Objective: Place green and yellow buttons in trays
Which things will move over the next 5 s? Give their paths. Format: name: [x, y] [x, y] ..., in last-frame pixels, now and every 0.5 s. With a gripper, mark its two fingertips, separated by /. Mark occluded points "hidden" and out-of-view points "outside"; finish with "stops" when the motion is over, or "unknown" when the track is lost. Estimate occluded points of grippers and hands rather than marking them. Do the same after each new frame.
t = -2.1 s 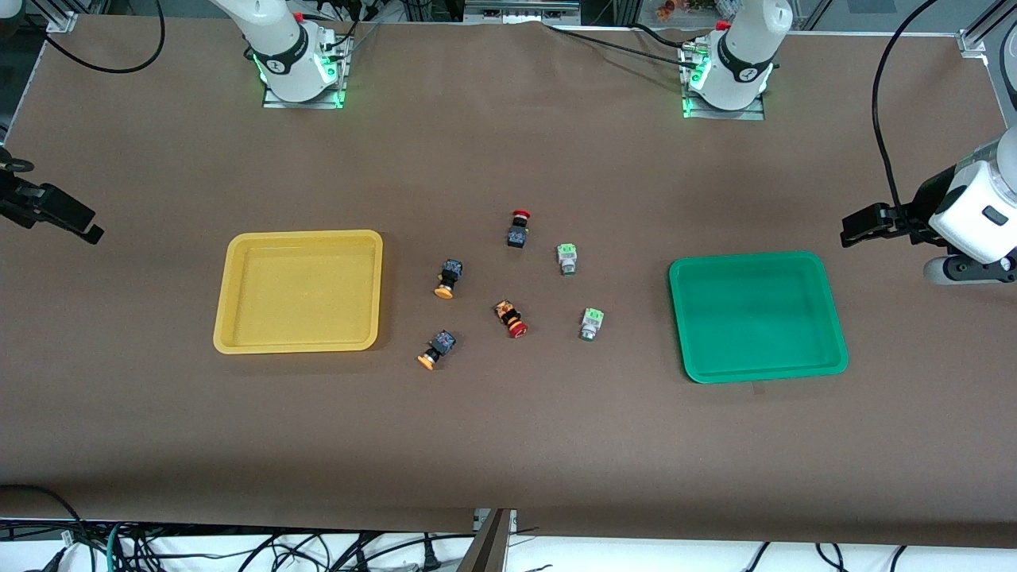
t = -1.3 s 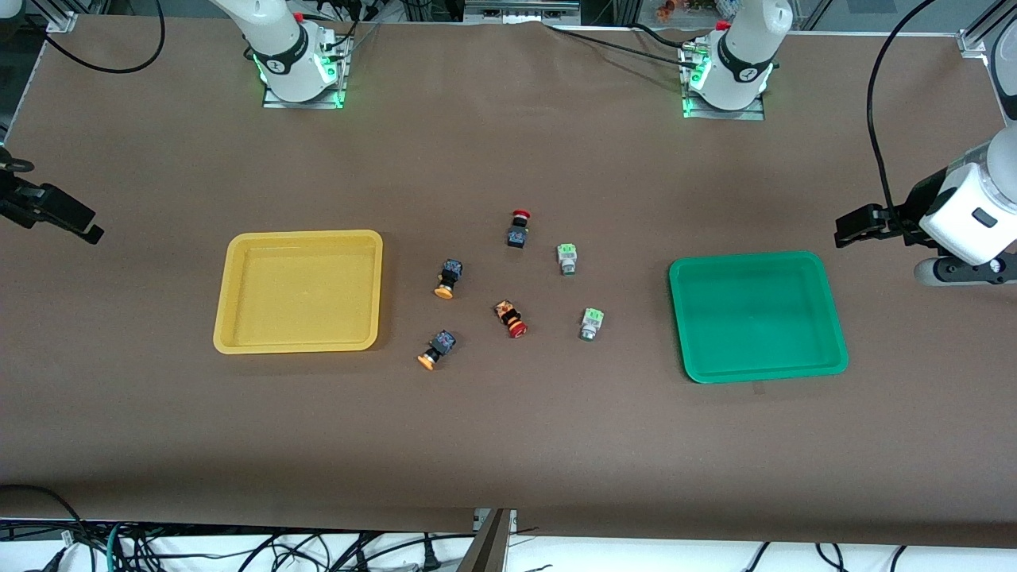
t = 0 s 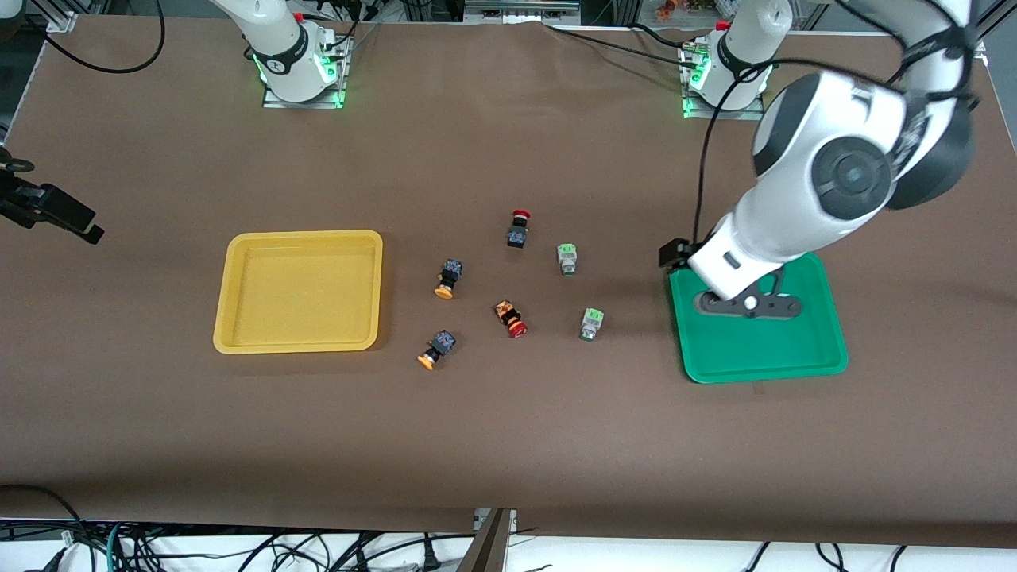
green button: [591, 324] hidden hidden hidden hidden hidden hidden [822, 329] [814, 320] [810, 315] hidden
robot's left gripper: [668, 268]/[724, 272] [603, 308]/[650, 315] [578, 322]/[620, 328] [576, 326]/[618, 331] [584, 329]/[609, 332] [610, 341]/[627, 343] [711, 353]/[729, 357] [805, 339]/[822, 343] [808, 323]/[825, 327] [787, 331]/[827, 338] [688, 327]/[729, 331]
robot's right gripper: [38, 224]/[97, 238] [37, 224]/[97, 238] [37, 224]/[97, 238] [37, 224]/[97, 238] [37, 224]/[97, 238] [37, 224]/[96, 238] [44, 229]/[103, 244] [83, 243]/[142, 254] [95, 239]/[155, 250] [97, 239]/[156, 249] [104, 238]/[163, 248]

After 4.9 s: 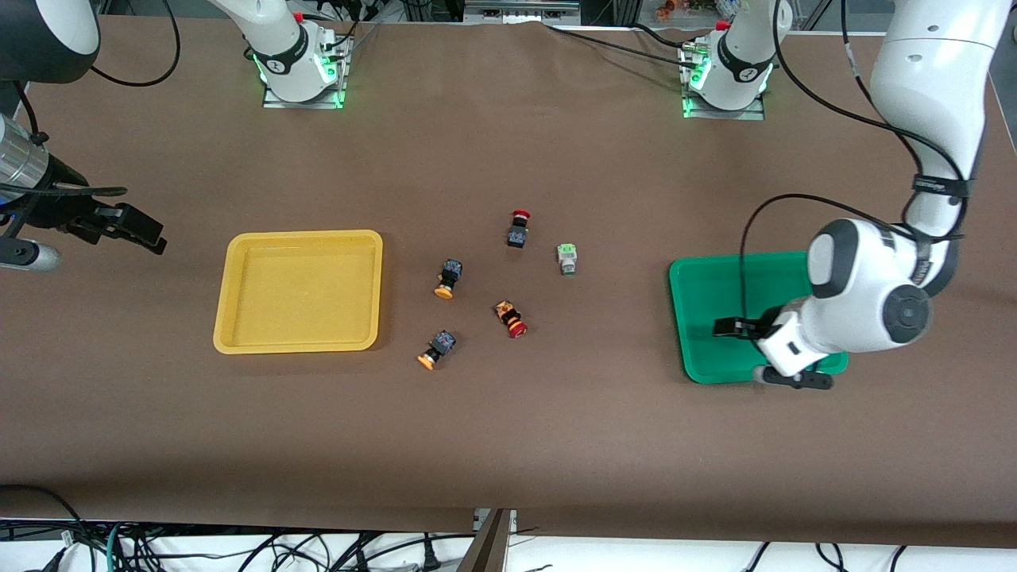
green button: [567, 257] [567, 257] [567, 257] hidden hidden hidden hidden [734, 323] stops
yellow button with black body: [435, 350] [435, 350] [435, 350] [435, 350] [435, 350] [435, 350] [415, 344] [365, 331] [332, 308] stops
yellow button with black body: [448, 278] [448, 278] [448, 278] [448, 278] [448, 278] [448, 278] [448, 278] [448, 278] [448, 278] [448, 278] [421, 281]
robot's left gripper: [714, 332]/[755, 337] [610, 303]/[653, 305] [562, 278]/[603, 277] [550, 262]/[590, 260] [556, 260]/[579, 258] [563, 265]/[580, 264] [651, 308]/[670, 307] [726, 324]/[745, 325] [724, 321]/[741, 321] [718, 328]/[754, 328] [759, 342]/[809, 342]
robot's right gripper: [101, 239]/[160, 248] [112, 237]/[172, 245] [149, 238]/[210, 243] [275, 281]/[329, 285] [387, 335]/[425, 353] [427, 330]/[461, 349] [431, 338]/[448, 346] [362, 320]/[382, 324] [325, 300]/[345, 302] [359, 273]/[397, 282] [428, 267]/[463, 277]

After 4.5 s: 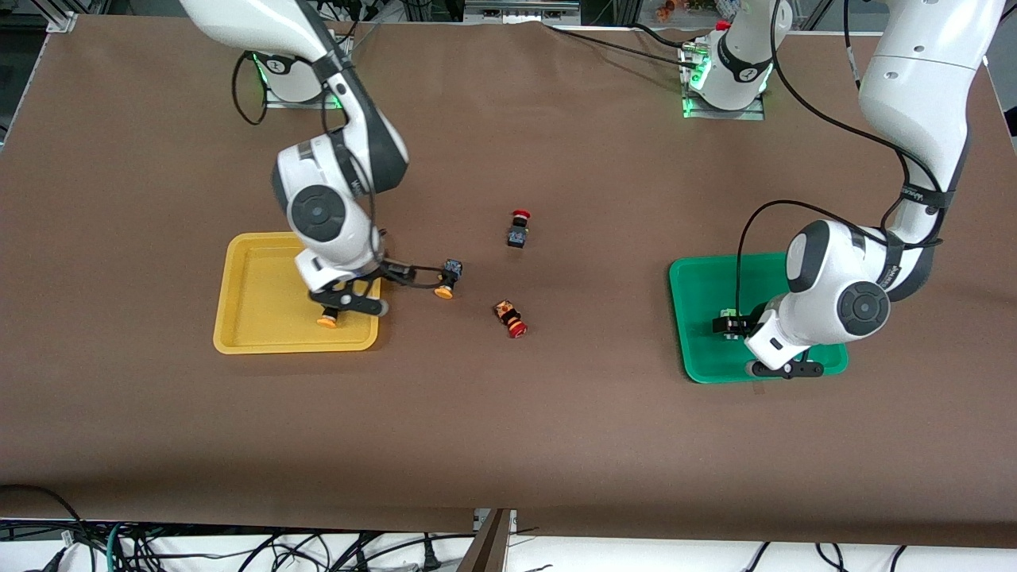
yellow button with black body: [448, 278] [420, 281] [391, 283] [363, 286] [310, 296] [294, 300] stops
robot's left gripper: [718, 329]/[755, 329] [762, 342]/[812, 341] [789, 335]/[843, 334] [801, 332]/[858, 331] [825, 271]/[887, 269] [825, 218]/[884, 214] [827, 227]/[886, 223] [833, 241]/[893, 237] stops
robot's right gripper: [363, 272]/[401, 281] [429, 267]/[464, 278] [436, 273]/[456, 279] [354, 276]/[373, 278] [273, 291]/[294, 291] [257, 289]/[308, 289] [227, 247]/[285, 245] [169, 193]/[232, 189] [150, 201]/[214, 195] [171, 229]/[234, 221] [167, 227]/[230, 220]

